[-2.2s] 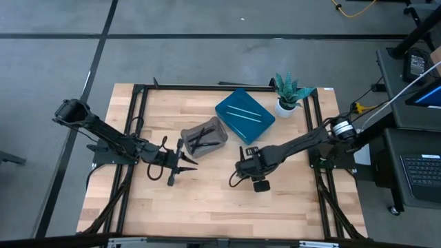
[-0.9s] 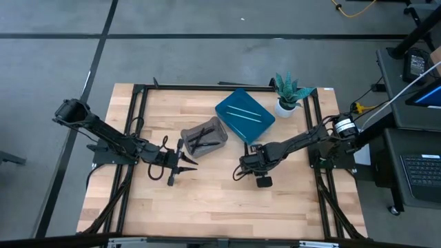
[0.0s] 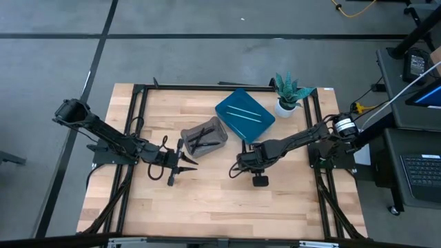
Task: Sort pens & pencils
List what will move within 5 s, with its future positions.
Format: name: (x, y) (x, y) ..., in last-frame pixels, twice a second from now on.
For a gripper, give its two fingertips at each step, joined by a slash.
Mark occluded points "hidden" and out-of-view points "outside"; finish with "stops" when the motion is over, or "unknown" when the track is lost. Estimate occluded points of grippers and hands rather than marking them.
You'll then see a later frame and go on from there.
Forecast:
black pen: hidden hidden hidden (240, 149) (241, 149) (241, 149) (228, 147) (218, 147) (216, 146) stops
robot's left gripper: (198, 165)/(198, 169) (199, 163)/(198, 167) (198, 154)/(197, 158) (197, 153)/(196, 157) (197, 152)/(197, 156) (200, 146)/(199, 150) (210, 145)/(209, 149) (215, 144)/(215, 148) (215, 145)/(214, 149) (215, 143)/(214, 147) (221, 144)/(220, 148)
robot's right gripper: (253, 169)/(253, 168) (251, 165)/(251, 164) (251, 155)/(251, 154) (247, 152)/(247, 151) (244, 153)/(244, 152) (242, 150)/(242, 149) (229, 150)/(229, 148) (218, 150)/(217, 148) (216, 147)/(216, 146) stops

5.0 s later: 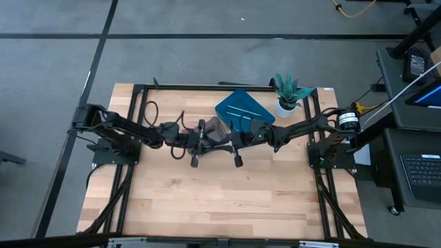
black pen: (213, 146) (213, 146) (214, 145) (213, 144) (212, 140) (209, 131) (207, 132) hidden hidden hidden hidden
robot's left gripper: (221, 144)/(220, 148) (221, 144)/(220, 148) (221, 143)/(220, 147) (217, 143)/(217, 144) (216, 139)/(216, 140) (211, 132)/(211, 134) (208, 132)/(208, 133) (208, 138)/(208, 139) (203, 144)/(203, 145) (204, 147)/(204, 150) (205, 141)/(205, 144)
robot's right gripper: (213, 148)/(213, 147) (214, 148)/(213, 147) (214, 148)/(213, 147) (213, 147)/(213, 146) (214, 148)/(214, 147) (224, 149)/(224, 147) (231, 143)/(231, 141) (235, 142)/(235, 140) stops

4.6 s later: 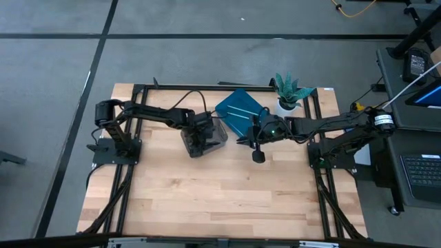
robot's left gripper: (204, 147)/(204, 150) (208, 139)/(208, 142) (191, 132)/(190, 136) (172, 134)/(171, 138) (175, 139)/(175, 143) (175, 144)/(175, 148) stops
robot's right gripper: (237, 143)/(237, 141) (237, 143)/(237, 141) (251, 145)/(251, 143) (269, 148)/(269, 146) (271, 153)/(270, 151) (269, 155)/(269, 153) (270, 156)/(269, 154) (269, 156)/(269, 154) (270, 156)/(270, 154) (280, 156)/(280, 154) (281, 159)/(280, 157)

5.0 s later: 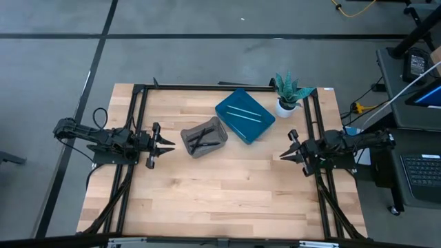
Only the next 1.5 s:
robot's right gripper: (281, 159)/(280, 157) (278, 150)/(278, 148) stops

